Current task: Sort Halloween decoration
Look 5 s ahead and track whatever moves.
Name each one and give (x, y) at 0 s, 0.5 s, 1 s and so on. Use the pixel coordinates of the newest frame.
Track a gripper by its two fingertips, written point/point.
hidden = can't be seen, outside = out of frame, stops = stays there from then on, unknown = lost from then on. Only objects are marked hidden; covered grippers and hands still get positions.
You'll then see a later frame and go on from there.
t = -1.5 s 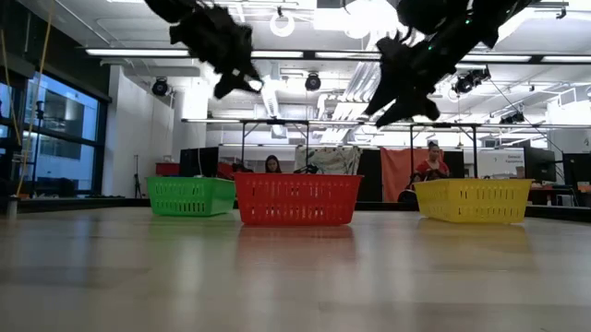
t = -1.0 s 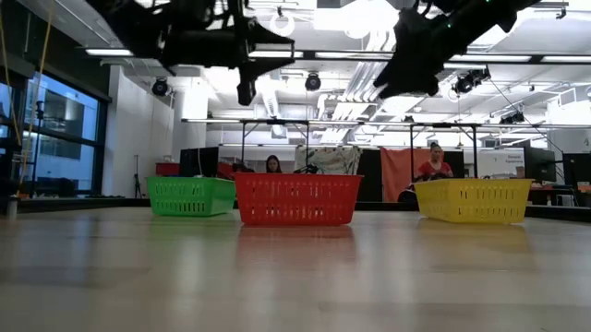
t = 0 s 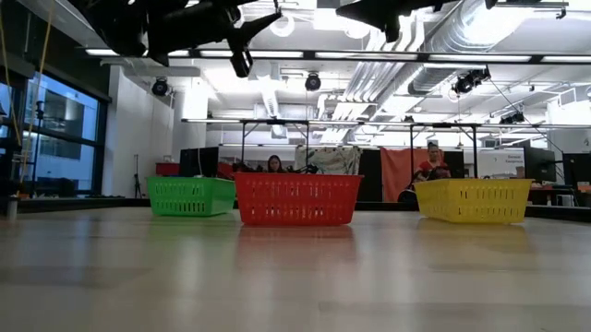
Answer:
robot's left gripper: (281, 14)/outside (311, 36)/(312, 22) (407, 77)/(412, 67) (460, 107)/(467, 102) (453, 150)/(461, 147) (447, 155)/(462, 151) (359, 134)/(368, 128) (291, 92)/(299, 77) (248, 29)/(251, 3) (243, 29)/(244, 8) (245, 24)/(247, 2)
robot's right gripper: outside/(336, 14) outside outside outside/(400, 2) outside/(401, 4) outside/(401, 6) outside/(401, 7) (395, 1)/(401, 13) (389, 2)/(395, 15) (377, 7)/(381, 21) outside

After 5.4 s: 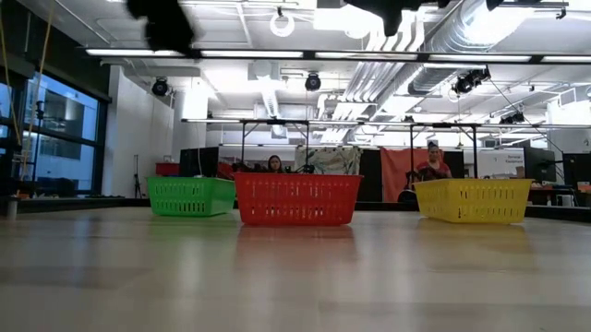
robot's left gripper: (202, 58)/(202, 38) outside outside outside outside outside outside (115, 85)/(115, 70) outside outside (305, 49)/(308, 42)
robot's right gripper: outside outside/(344, 11) outside/(344, 13) outside/(344, 16) (345, 5)/(345, 21) (345, 5)/(345, 21) (345, 6)/(345, 22) (345, 2)/(344, 18) outside outside outside

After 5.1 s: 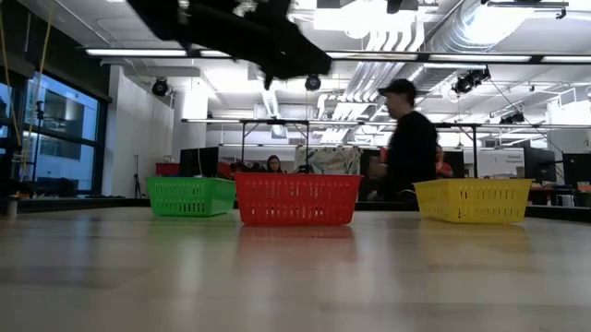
robot's left gripper: (327, 68)/(331, 62) (429, 125)/(436, 122) (443, 142)/(456, 138) (375, 125)/(387, 122) (298, 64)/(308, 51) (236, 35)/(236, 10) (230, 28)/(229, 3) (229, 40)/(231, 13) (105, 47)/(96, 13) outside outside
robot's right gripper: outside outside outside outside outside outside outside outside (363, 8)/(364, 22) (368, 22)/(368, 35) (371, 29)/(370, 42)

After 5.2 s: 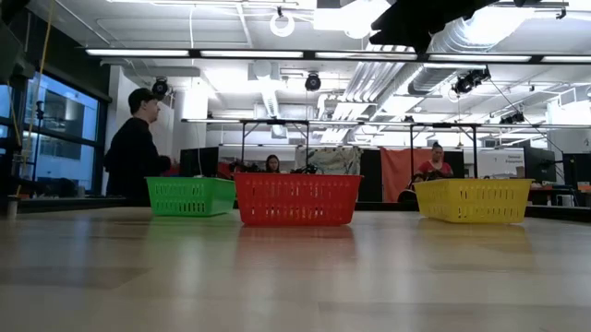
robot's left gripper: outside outside outside outside outside outside outside (109, 95)/(101, 84) (280, 15)/(286, 6) (309, 25)/(313, 19) (312, 18)/(316, 13)
robot's right gripper: (371, 30)/(371, 42) (375, 37)/(374, 50) (376, 40)/(375, 52) (380, 47)/(379, 58) (380, 47)/(379, 59) (380, 47)/(379, 59) (380, 48)/(379, 59) (380, 47)/(379, 58) outside/(360, 4) outside/(351, 19) (320, 1)/(321, 27)

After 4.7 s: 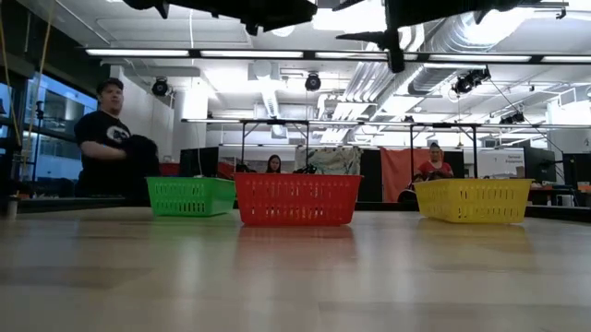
robot's left gripper: (312, 18)/(316, 12) (307, 20)/(311, 15) (300, 49)/(305, 43) (417, 107)/(428, 106) (469, 135)/(483, 135) (444, 133)/(463, 133) (344, 97)/(355, 92) (268, 69)/(276, 54) (223, 30)/(225, 9) (220, 25)/(222, 2) (222, 3)/outside
robot's right gripper: (333, 13)/(338, 37) outside/(326, 22) outside/(388, 8) outside/(400, 6) outside/(398, 8) outside/(398, 8) outside/(399, 12) (397, 7)/(402, 26) (384, 30)/(391, 47) (375, 21)/(380, 39) outside

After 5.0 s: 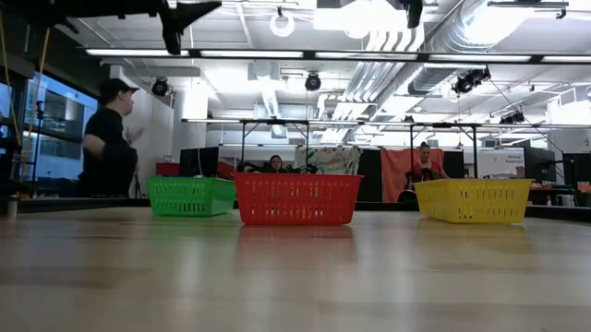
robot's left gripper: (222, 3)/outside outside outside outside outside outside stops
robot's right gripper: outside outside outside (352, 52)/(362, 68) (395, 132)/(410, 136) (437, 175)/(455, 176) (453, 202)/(472, 200) (454, 205)/(473, 203) (445, 206)/(462, 206) (440, 213)/(458, 213) (410, 212)/(427, 213)

